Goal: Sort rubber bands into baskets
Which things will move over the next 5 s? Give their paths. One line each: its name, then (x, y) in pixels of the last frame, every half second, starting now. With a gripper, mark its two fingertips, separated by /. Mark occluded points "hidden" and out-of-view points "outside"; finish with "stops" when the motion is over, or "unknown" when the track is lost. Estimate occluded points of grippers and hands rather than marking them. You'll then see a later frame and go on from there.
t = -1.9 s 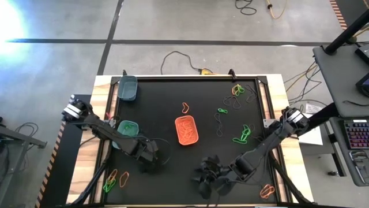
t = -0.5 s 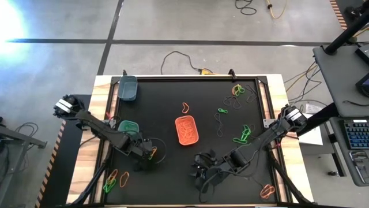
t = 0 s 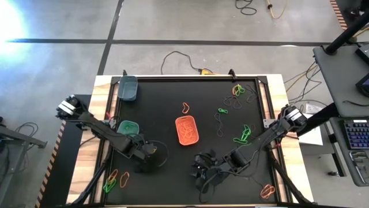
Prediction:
orange rubber band: (152, 153) hidden (149, 159) (143, 170) (150, 168) (178, 145) (187, 132) (186, 130) stops
green rubber band: (152, 151) hidden (147, 160) (138, 171) (135, 176) (138, 178) (138, 178) (138, 178) (138, 178) hidden hidden
left gripper: (147, 159)/(153, 148) (150, 154)/(152, 151) (149, 159)/(151, 158) (143, 168)/(145, 168) (148, 166)/(151, 165) (174, 146)/(177, 144) (185, 135)/(187, 129) (176, 144)/(181, 130) (144, 168)/(152, 156) (135, 181)/(143, 171) (135, 181)/(139, 177)
right gripper: (191, 175)/(191, 165) (199, 168)/(199, 157) (201, 168)/(200, 157) (202, 169)/(202, 157) (204, 164)/(203, 153) (203, 155)/(203, 143) (203, 138)/(202, 126) (203, 140)/(202, 128) (203, 159)/(202, 147) (198, 168)/(197, 157) (199, 171)/(197, 160)

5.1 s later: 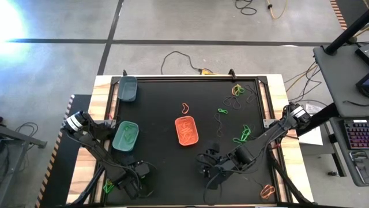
green rubber band: hidden (141, 141) (136, 140) (130, 138) hidden hidden (130, 135) stops
orange rubber band: hidden (124, 180) (124, 180) (124, 180) (124, 180) (124, 180) (124, 180) hidden hidden hidden (152, 157)
left gripper: (135, 181)/(138, 178) (137, 156)/(140, 154) (134, 141)/(136, 138) (130, 138)/(132, 131) (131, 140)/(134, 128) (128, 154)/(135, 143) (123, 178)/(134, 169) (122, 182)/(131, 175) (130, 176)/(136, 170) (137, 169)/(142, 165) (148, 161)/(151, 157)
right gripper: (199, 172)/(198, 161) (202, 169)/(201, 157) (203, 167)/(203, 155) (202, 164)/(202, 153) (202, 162)/(203, 151) (204, 162)/(205, 151) (204, 163)/(205, 152) (204, 163)/(205, 152) (206, 161)/(206, 150) (207, 158)/(207, 147) (209, 153)/(208, 142)

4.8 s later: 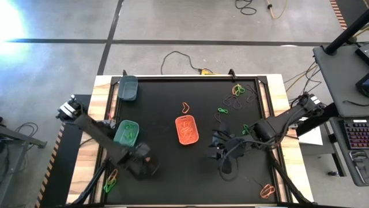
orange rubber band: (146, 161) (162, 150) (178, 139) (187, 132) stops
orange rubber band: (185, 107) (185, 107) (185, 107) (185, 107) hidden hidden hidden hidden (186, 112) (186, 129) (188, 130)
left gripper: (142, 165)/(145, 162) (158, 155)/(161, 149) (175, 144)/(178, 135) (185, 134)/(188, 123) (187, 127)/(188, 114) (188, 119)/(188, 106) (187, 112)/(188, 105) (187, 109)/(188, 105) (183, 115)/(184, 112) (183, 133)/(184, 128) (185, 138)/(187, 124)
right gripper: (208, 157)/(208, 146) (210, 147)/(209, 136) (211, 138)/(209, 126) (212, 131)/(210, 119) (212, 126)/(210, 114) (211, 121)/(210, 108) (211, 119)/(210, 106) (210, 118)/(210, 106) (210, 123)/(210, 110) (213, 130)/(211, 118) (215, 122)/(214, 109)

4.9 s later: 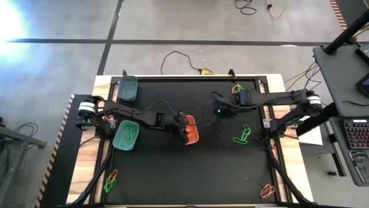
twisted green rubber band: hidden (223, 110) (223, 111) hidden hidden hidden (174, 107) (174, 107) (174, 107) (172, 109) hidden
left gripper: (187, 138)/(189, 124) (180, 139)/(182, 125) (165, 136)/(167, 121) (158, 127)/(154, 114) (157, 122)/(153, 109) (158, 118)/(155, 105) (164, 115)/(162, 103) (168, 113)/(167, 103) (170, 111)/(170, 105) (169, 112)/(170, 108) (150, 122)/(151, 119)
right gripper: (214, 123)/(213, 110) (218, 117)/(218, 106) (219, 113)/(220, 108) (198, 105)/(198, 102) (183, 105)/(184, 103) (172, 109)/(173, 106) (178, 110)/(177, 101) (190, 112)/(189, 101) (203, 116)/(203, 104) (212, 113)/(212, 101) (213, 110)/(213, 98)

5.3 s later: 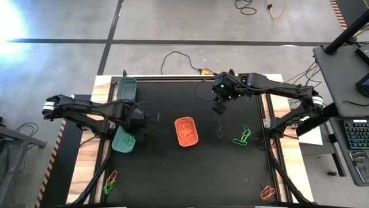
green rubber band: (240, 142) (240, 142) (240, 142) (240, 142) (240, 142) (240, 142) (240, 142) hidden hidden hidden (181, 108)
left gripper: (139, 129)/(140, 125) (135, 130)/(136, 125) (132, 132)/(134, 122) (142, 130)/(143, 116) (151, 134)/(149, 121) (159, 140)/(154, 128) (162, 141)/(156, 130) (159, 136)/(154, 125) (156, 131)/(152, 121) (157, 125)/(153, 116) (163, 116)/(160, 107)
right gripper: (214, 109)/(214, 96) (222, 114)/(222, 102) (229, 121)/(228, 109) (231, 136)/(230, 124) (233, 141)/(232, 132) (235, 143)/(235, 137) (230, 140)/(230, 136) (214, 129)/(214, 126) (196, 116)/(196, 114) (181, 108)/(181, 102) (186, 111)/(185, 99)

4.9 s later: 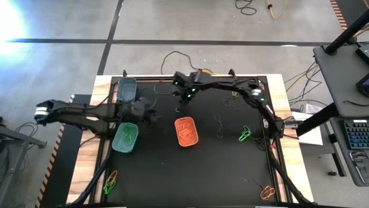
green rubber band: (181, 108) (181, 108) (181, 108) (181, 107) (177, 110) (170, 114) hidden (132, 136) (131, 136) stops
left gripper: (160, 118)/(157, 109) (173, 111)/(170, 102) (178, 112)/(178, 103) (178, 110)/(179, 105) (174, 111)/(175, 108) (162, 117)/(163, 114) (133, 134)/(135, 131) (132, 134)/(134, 131) (132, 135)/(134, 129) (132, 137)/(135, 127) (133, 137)/(136, 125)
right gripper: (179, 109)/(178, 98) (206, 116)/(205, 104) (217, 120)/(216, 107) (219, 120)/(219, 107) (220, 119)/(219, 106) (220, 119)/(219, 106) (220, 126)/(219, 113) (228, 141)/(227, 128) (232, 141)/(231, 130) (237, 141)/(236, 131) (240, 141)/(240, 133)

